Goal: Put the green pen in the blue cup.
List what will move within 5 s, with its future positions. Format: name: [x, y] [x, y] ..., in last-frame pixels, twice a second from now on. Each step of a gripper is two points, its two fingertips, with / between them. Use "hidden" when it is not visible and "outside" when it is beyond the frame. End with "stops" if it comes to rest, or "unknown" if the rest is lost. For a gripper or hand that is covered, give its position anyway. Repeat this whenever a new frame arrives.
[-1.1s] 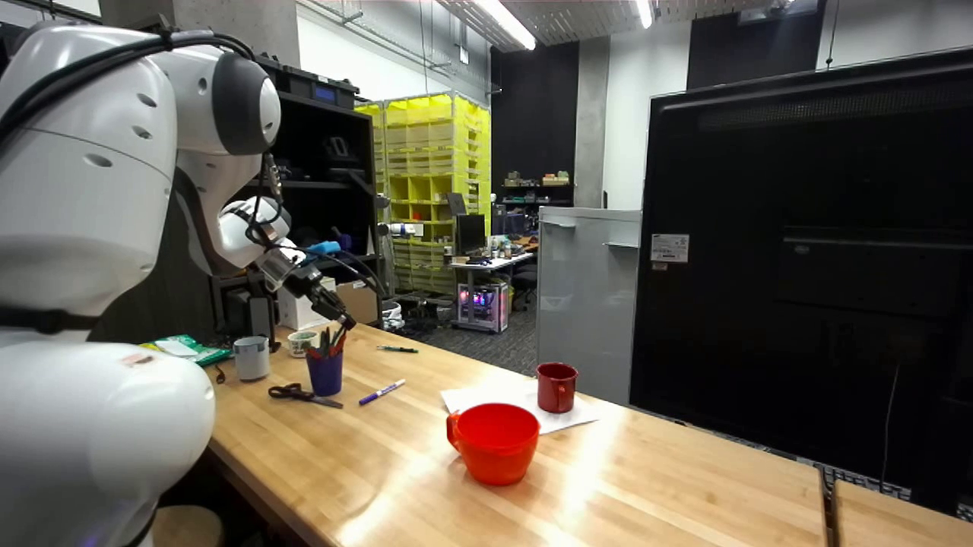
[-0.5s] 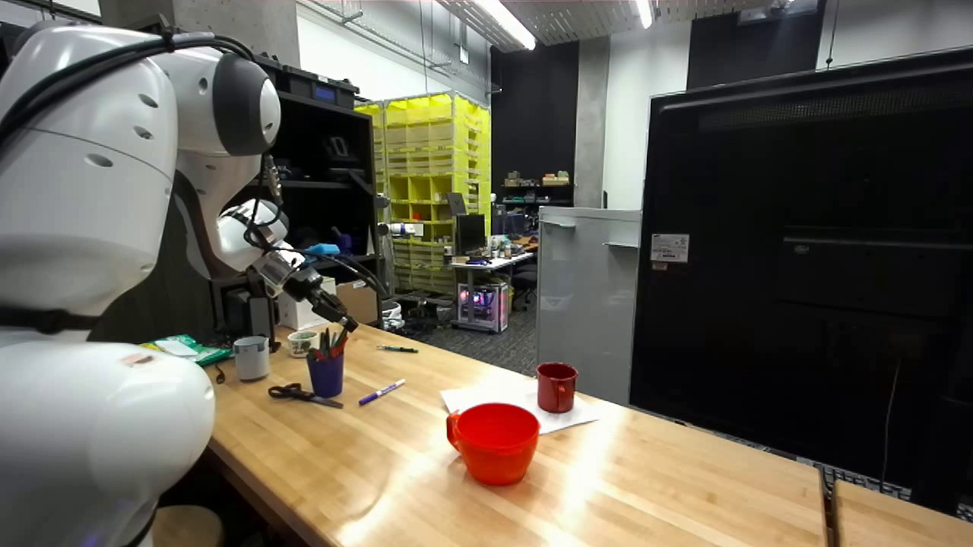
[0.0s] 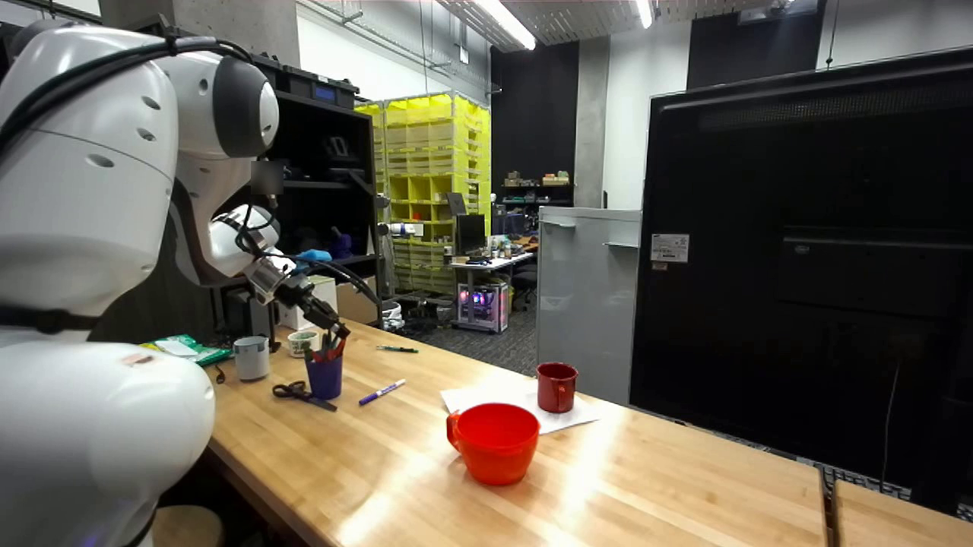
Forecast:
gripper: [350, 334]/[349, 335] [350, 328]/[346, 332] [353, 299]/[346, 308] [346, 287]/[336, 297] [349, 271]/[341, 282] [341, 261]/[344, 271] [372, 267]/[380, 276] [448, 269]/[450, 276] [450, 266]/[449, 273] [461, 293]/[447, 306] [486, 299]/[459, 314]

